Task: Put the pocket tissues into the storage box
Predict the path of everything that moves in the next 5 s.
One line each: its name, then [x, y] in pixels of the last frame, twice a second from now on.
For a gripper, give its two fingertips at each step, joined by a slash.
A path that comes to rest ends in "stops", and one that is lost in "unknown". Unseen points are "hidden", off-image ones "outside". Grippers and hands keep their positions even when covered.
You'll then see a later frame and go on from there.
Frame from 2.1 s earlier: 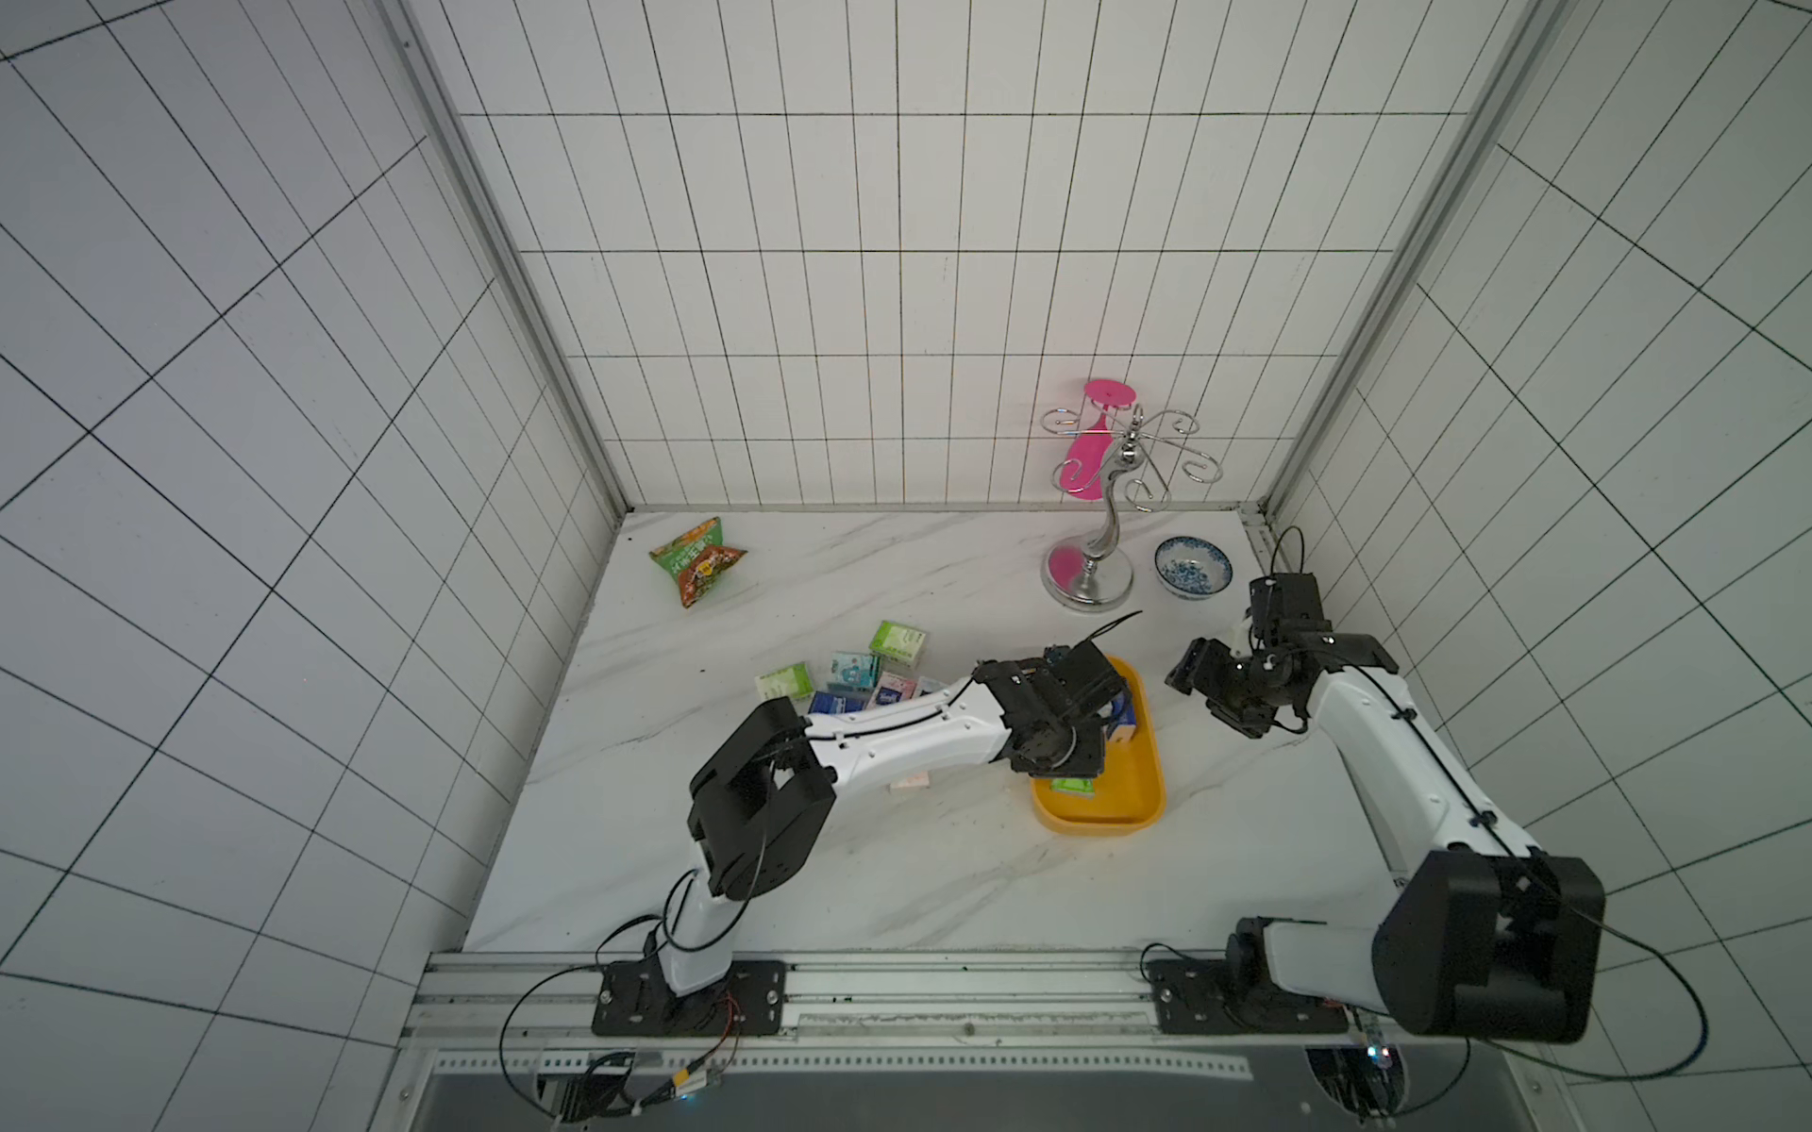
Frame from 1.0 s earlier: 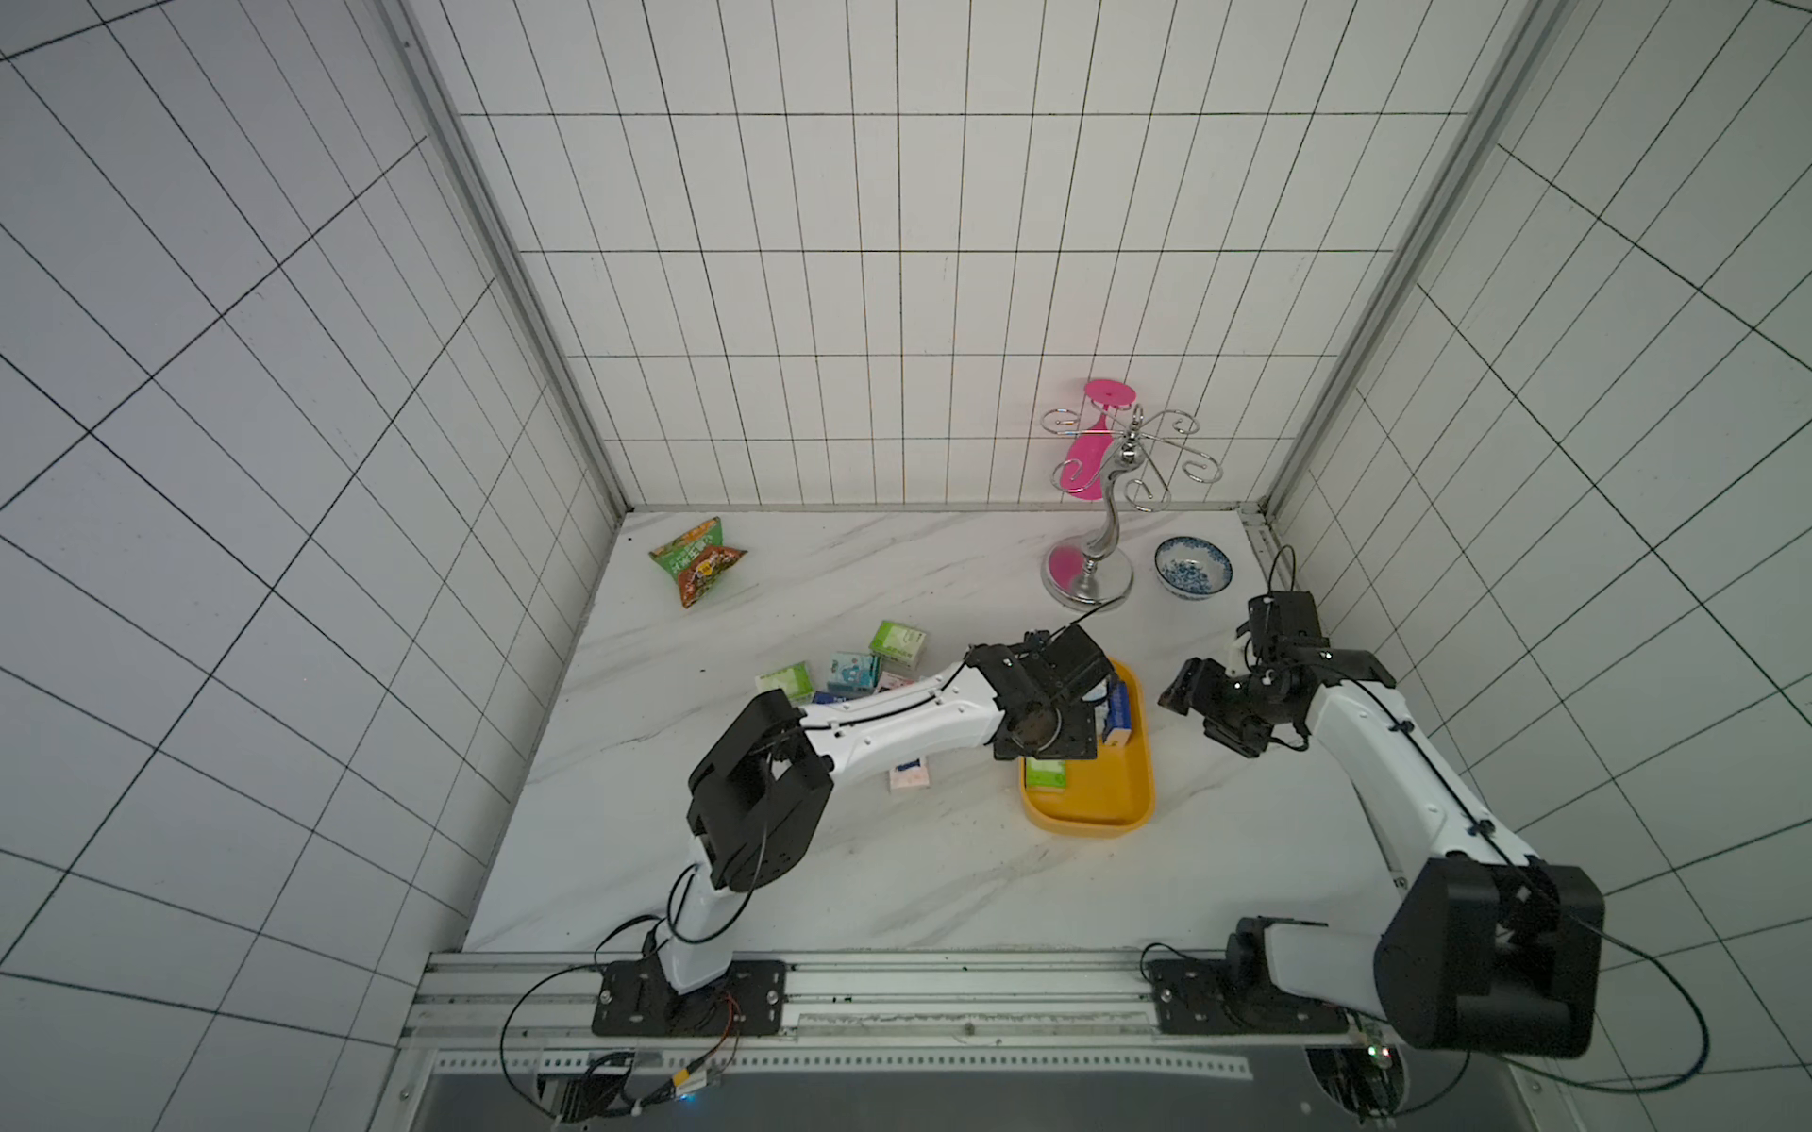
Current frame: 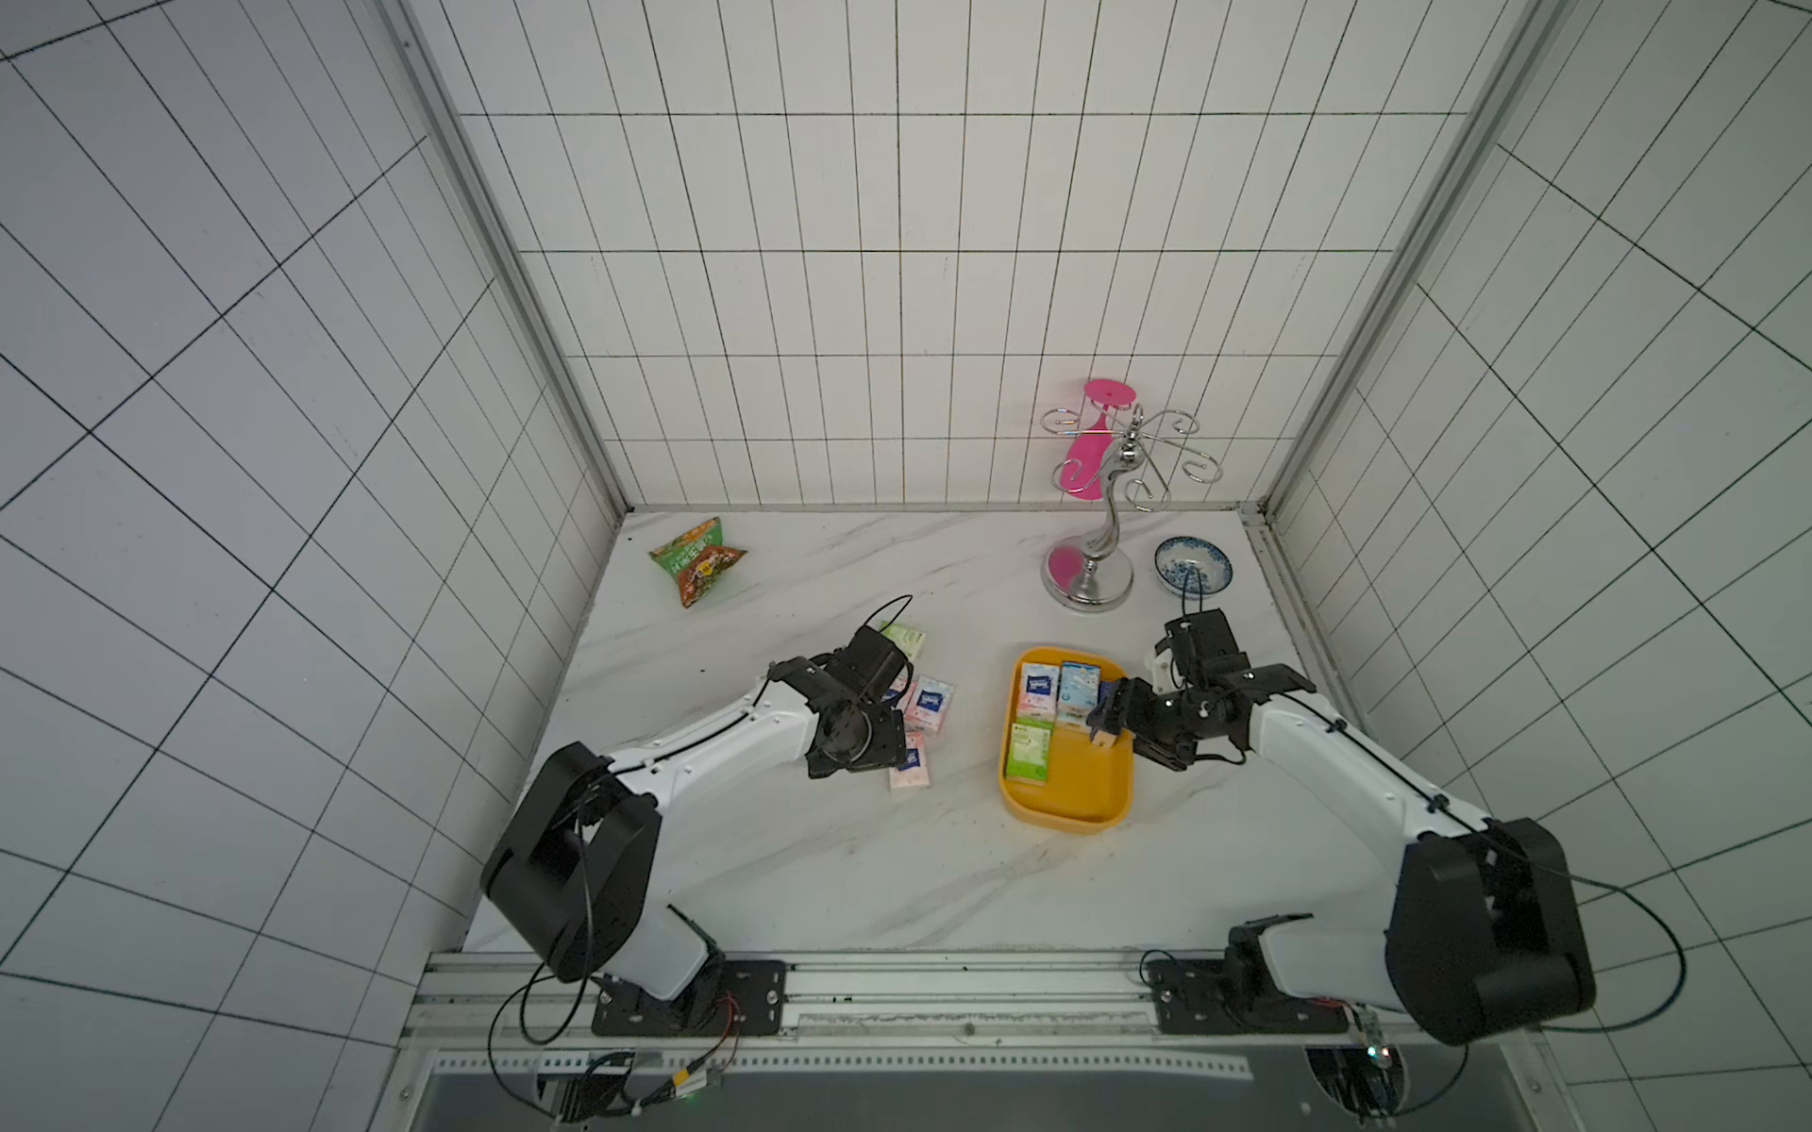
pink tissue pack: [906, 761] [906, 761] [904, 761] [923, 755] [968, 753] [1052, 774] [1070, 770] stops
robot's left gripper: [842, 761]/[896, 753] [881, 763]/[933, 758] [885, 766]/[927, 762] [887, 761]/[918, 758] [958, 742]/[991, 746] [1042, 763]/[1076, 772] [1052, 759]/[1089, 769] [1033, 735]/[1080, 744] [937, 694]/[984, 690] [874, 688]/[913, 688] [900, 693]/[938, 697]
robot's right gripper: [1088, 721]/[1129, 746] [1096, 729]/[1141, 752] [1109, 724]/[1155, 749] [1116, 721]/[1163, 744] [1150, 729]/[1201, 755] [1164, 734]/[1217, 761] [1170, 739]/[1223, 767] [1170, 732]/[1223, 759] [1150, 729]/[1201, 753] [1123, 718]/[1171, 741] [1120, 721]/[1170, 744]

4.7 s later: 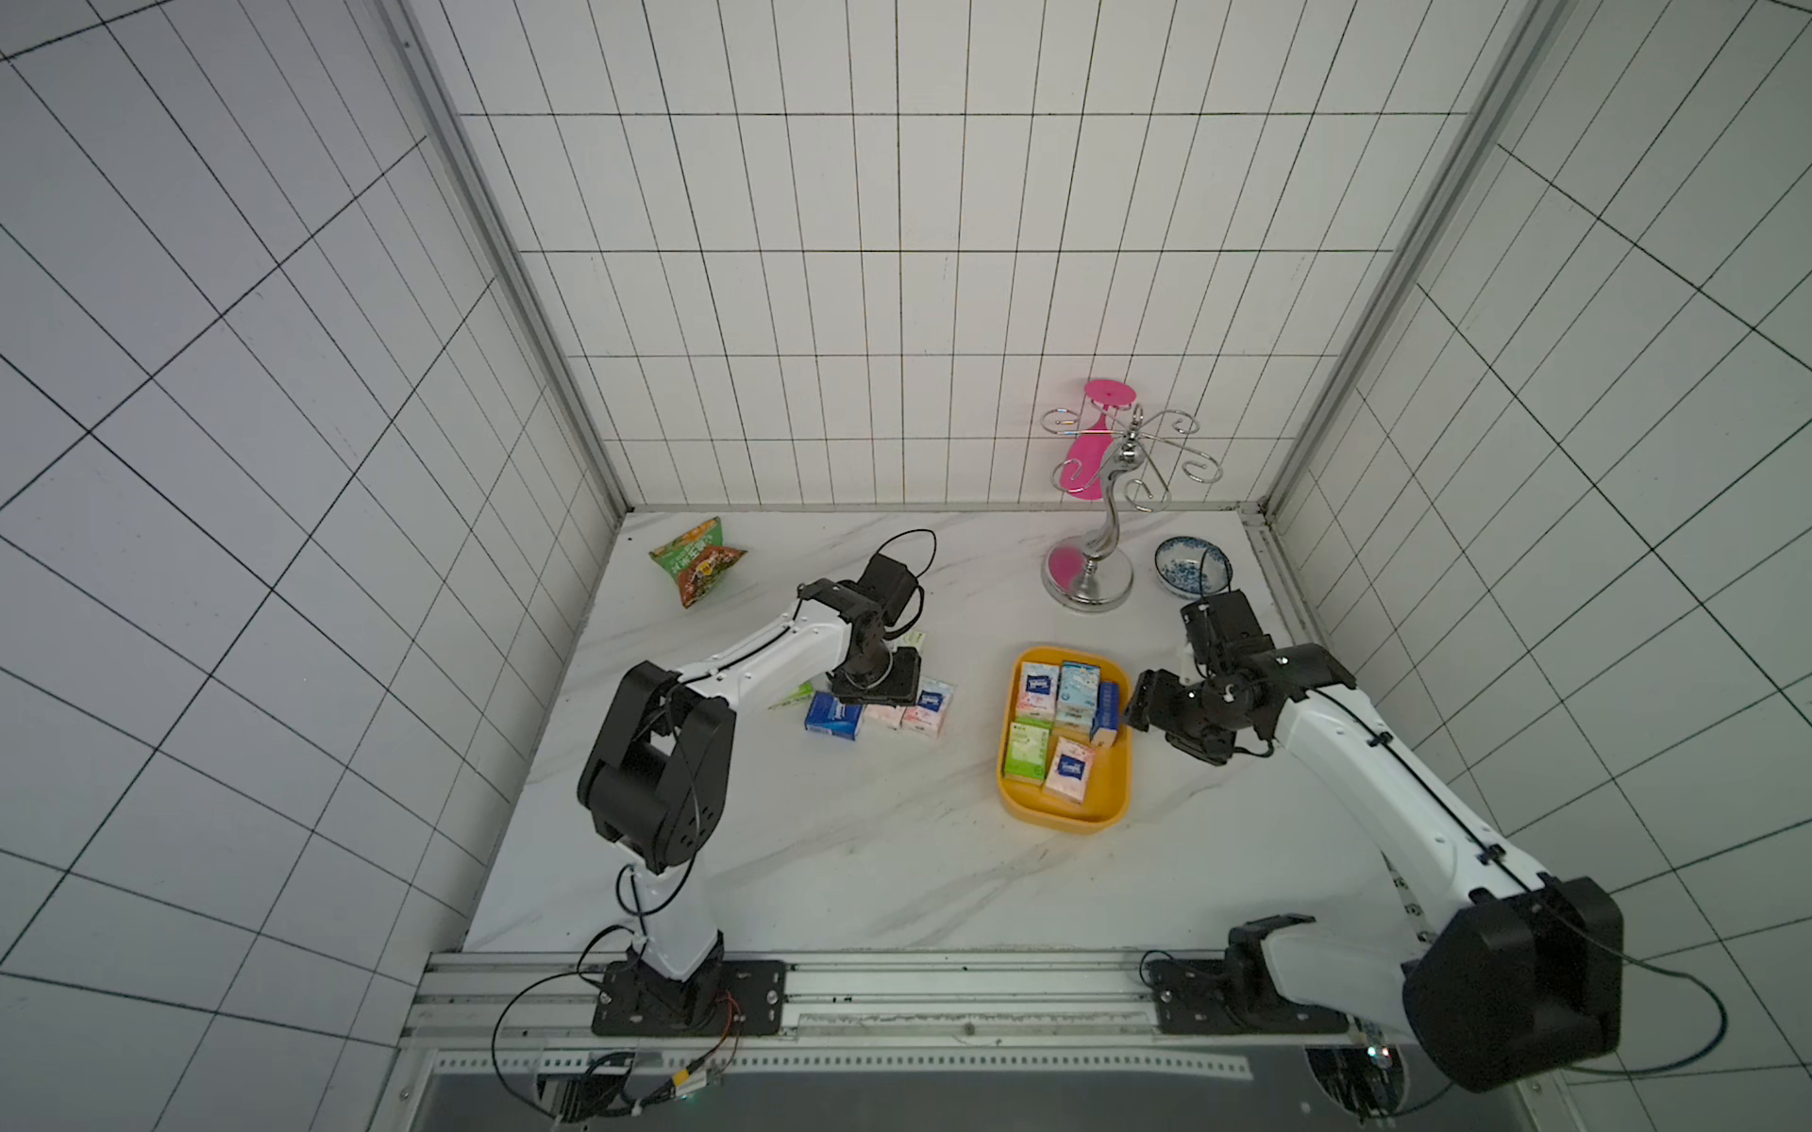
pink tissue pack: [929, 707] [929, 707] [932, 710] [927, 712] [923, 713] hidden hidden [1101, 781] stops
robot's left gripper: [877, 699]/[915, 700] [911, 699]/[949, 704] [916, 706]/[955, 712] [921, 718]/[955, 724] [923, 711]/[953, 715] [1016, 737]/[1051, 746] [1060, 768]/[1097, 777] [1056, 763]/[1111, 778] [945, 685]/[997, 681] [858, 682]/[907, 679] [860, 700]/[907, 702]
robot's right gripper: [1122, 718]/[1171, 741] [1121, 722]/[1171, 746] [1123, 720]/[1173, 743] [1126, 721]/[1177, 744] [1141, 712]/[1192, 736] [1157, 707]/[1207, 735] [1167, 706]/[1216, 735] [1166, 703]/[1214, 731] [1149, 701]/[1196, 727] [1115, 701]/[1163, 724] [1112, 692]/[1159, 716]

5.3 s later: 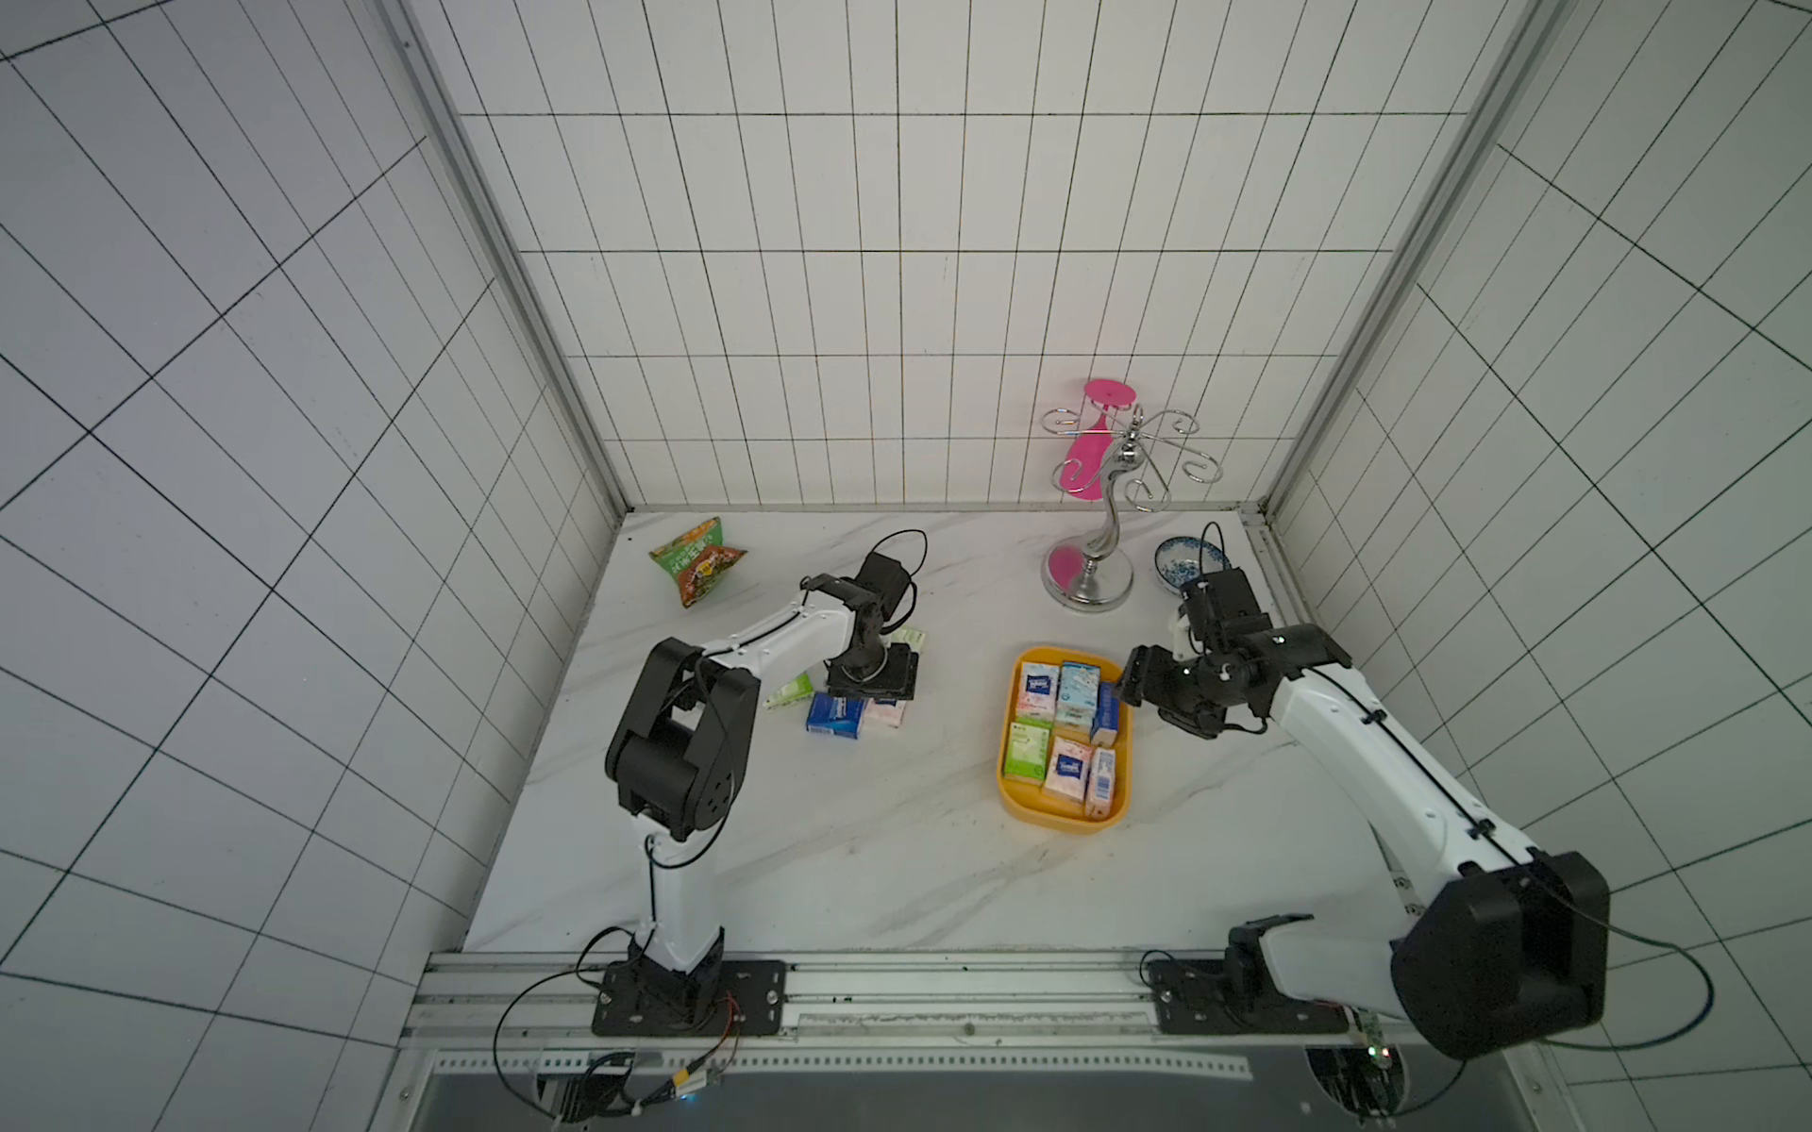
pink tissue pack: [889, 702] [888, 703] [887, 704] [896, 702] [995, 734] [1037, 753] [1058, 754] stops
robot's left gripper: [863, 694]/[910, 696] [874, 699]/[919, 706] [871, 704]/[910, 710] [886, 702]/[919, 706] [988, 720]/[1028, 727] [1026, 751]/[1066, 760] [1041, 743]/[1091, 753] [1013, 713]/[1066, 719] [845, 702]/[895, 693] [802, 696]/[846, 669] [802, 726]/[844, 696]
robot's right gripper: [1113, 691]/[1161, 714] [1119, 690]/[1167, 712] [1125, 690]/[1175, 712] [1127, 690]/[1177, 712] [1142, 687]/[1192, 711] [1152, 688]/[1201, 714] [1158, 690]/[1209, 715] [1160, 691]/[1210, 716] [1109, 688]/[1157, 710] stops

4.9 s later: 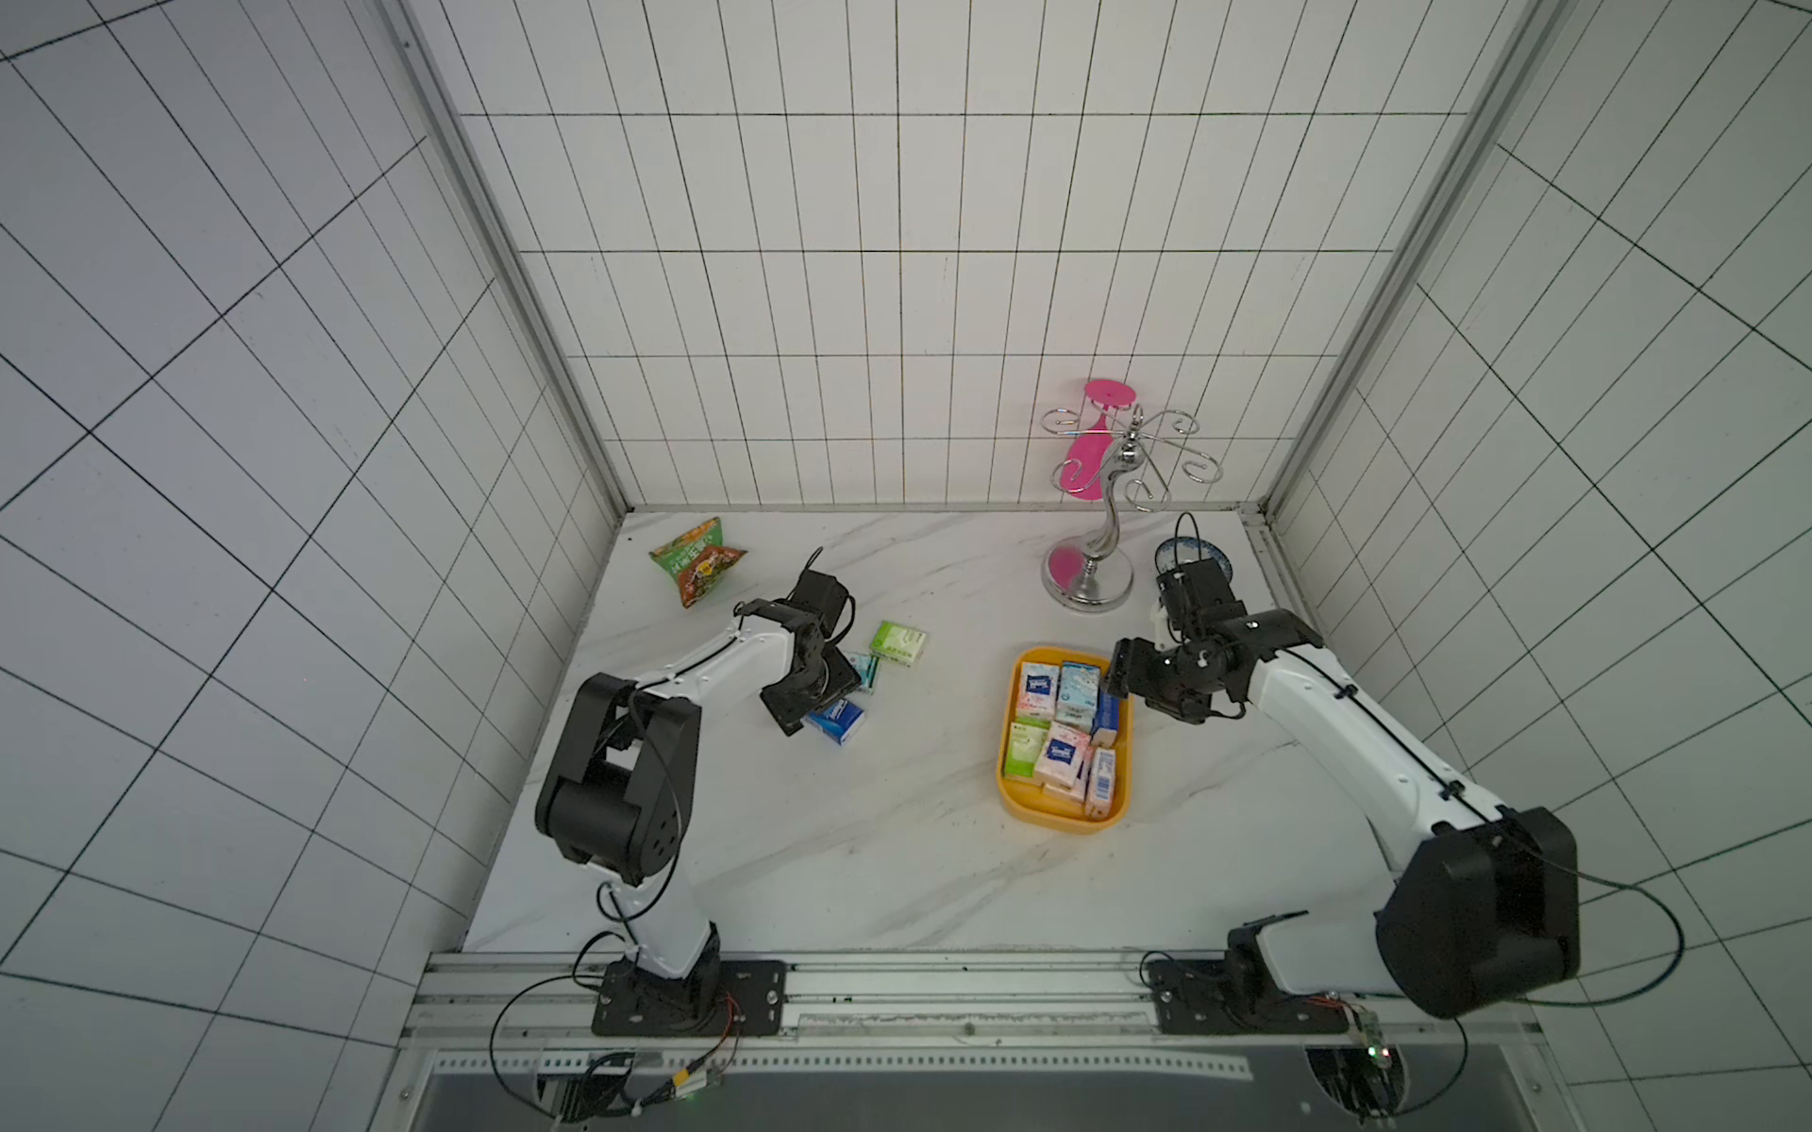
dark blue tissue pack: [832, 713] [832, 713] [830, 716] [864, 736] [982, 739] [1014, 736] [1026, 739] stops
robot's left gripper: [801, 722]/[843, 692] [807, 725]/[846, 697] [813, 725]/[840, 706] [846, 735]/[879, 723] [967, 722]/[1005, 727] [997, 717]/[1034, 729] [1010, 718]/[1046, 733] [1017, 722]/[1059, 738] [995, 703]/[1065, 717] [848, 669]/[908, 640] [780, 685]/[838, 650]
robot's right gripper: [1102, 684]/[1151, 702] [1103, 678]/[1152, 695] [1107, 678]/[1157, 694] [1108, 679]/[1158, 696] [1113, 686]/[1163, 703] [1134, 686]/[1185, 707] [1138, 689]/[1189, 710] [1139, 688]/[1190, 710] [1139, 688]/[1189, 710] [1065, 703]/[1106, 717] [999, 721]/[1037, 732]

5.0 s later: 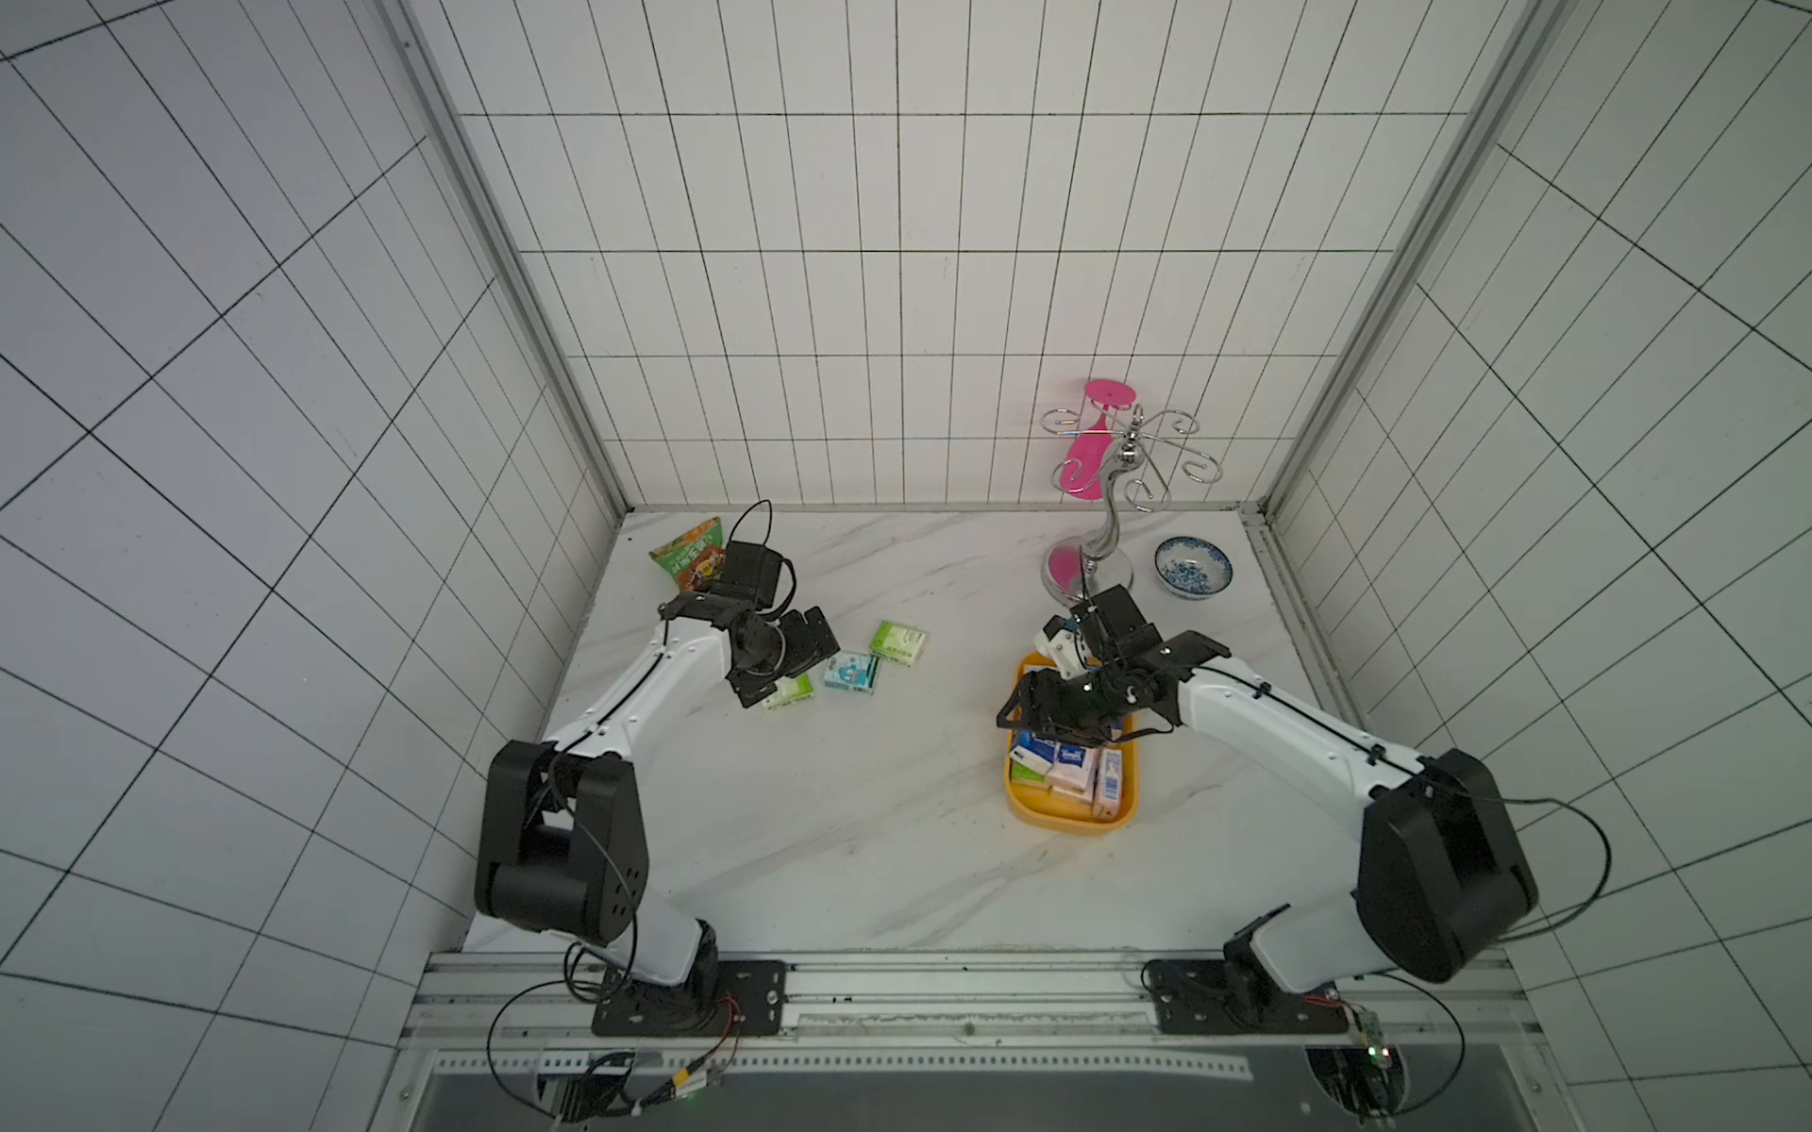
green tissue pack: [784, 685] [784, 685] [784, 685] [784, 685] [794, 695] [801, 699] [796, 697] hidden hidden [1079, 704] [1084, 702]
robot's left gripper: [775, 684]/[832, 648] [727, 687]/[782, 646] [736, 681]/[784, 654] [760, 665]/[805, 638] [776, 697]/[823, 671] [783, 707]/[826, 696] [782, 710]/[812, 704] [855, 681]/[889, 679] [1037, 708]/[1073, 711] [1073, 699]/[1108, 701] [1061, 696]/[1114, 698]
robot's right gripper: [997, 722]/[1035, 733] [1001, 733]/[1042, 744] [1011, 693]/[1054, 701] [1022, 705]/[1067, 711] [1024, 707]/[1069, 712] [1028, 703]/[1074, 708] [1035, 699]/[1082, 705] [1125, 693]/[1174, 716] [1161, 693]/[1207, 725] stops

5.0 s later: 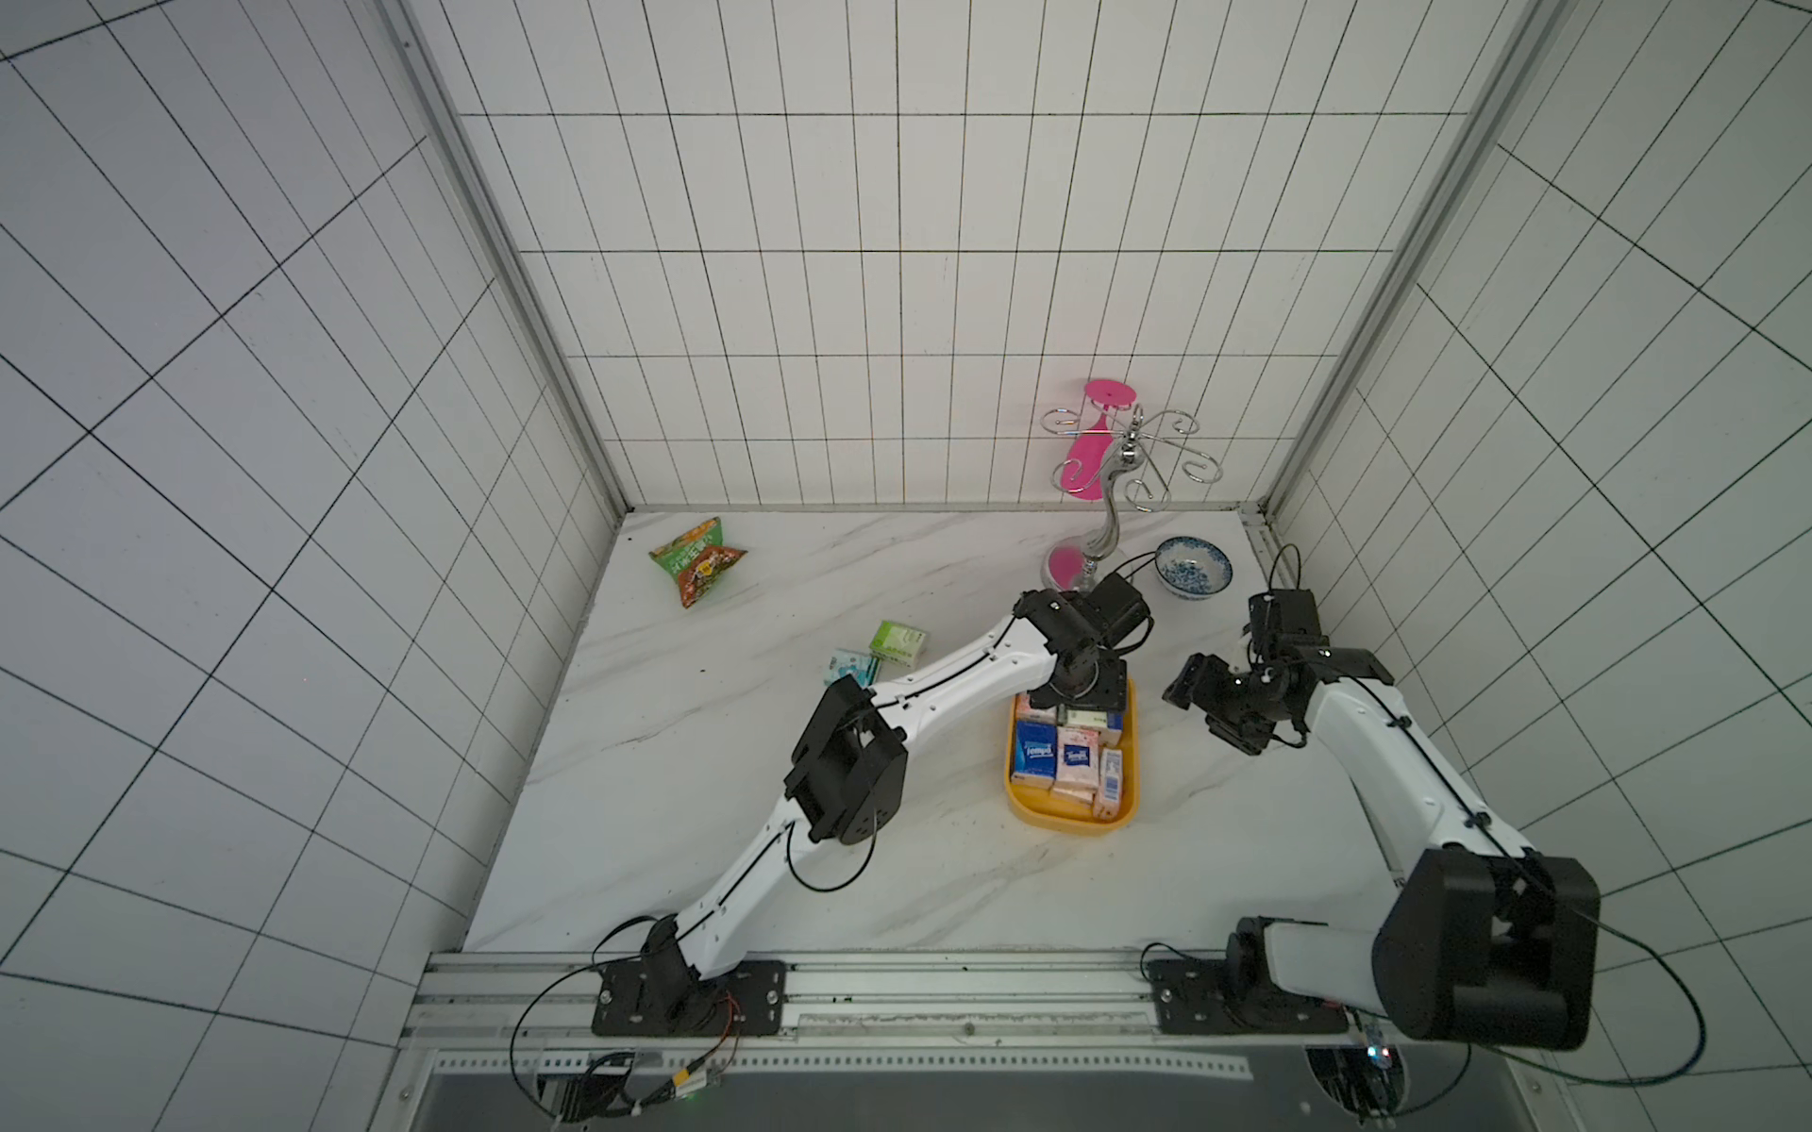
yellow storage box: [1073, 741] [1073, 741] [1073, 741] [1075, 735] [1078, 733] [1079, 733] [1079, 733] [1050, 719] [1036, 708] stops
pink tissue pack: [1073, 773] [1073, 773] [1073, 773] [1075, 768] [1076, 767] [1076, 767] [1076, 767] [1053, 753] [1039, 741] stops
pink tissue pack: [1110, 781] [1110, 781] [1110, 781] [1110, 779] [1112, 778] [1113, 778] [1113, 778] [1087, 761] [1070, 750] stops
pink tissue pack: [1076, 756] [1076, 756] [1076, 756] [1078, 751] [1081, 750] [1082, 750] [1082, 750] [1056, 736] [1039, 725] stops
dark blue tissue pack: [1033, 750] [1033, 750] [1033, 750] [1036, 741] [1038, 739] [1039, 739] [1039, 739] [1014, 727] [1000, 719] stops
green tissue pack: [1084, 702] [1084, 699] [1084, 699] [1091, 697] [1095, 696] [1096, 696] [1096, 696] [1068, 682] [1050, 671] stops
teal tissue pack: [852, 671] [852, 671] [852, 671] [852, 671] [852, 671] [852, 671] [852, 671] [849, 676] [861, 665] [971, 710] [1036, 724]
robot's left gripper: [1061, 698]/[1114, 700] [957, 606]/[1011, 595] [817, 642]/[869, 633] [788, 657]/[840, 649] [808, 665]/[856, 634] [835, 692]/[858, 643] [841, 700]/[858, 658] [836, 689]/[849, 662] [849, 670]/[878, 654] [959, 702]/[994, 703] [1024, 716]/[1059, 723]
robot's right gripper: [1166, 695]/[1211, 727] [1136, 716]/[1167, 740] [1122, 737]/[1142, 750] [1125, 748]/[1131, 751] [1129, 747]/[1135, 750] [1129, 746]/[1134, 749] [1127, 746]/[1132, 749] [1101, 730]/[1106, 732] [1084, 717]/[1089, 719] stops

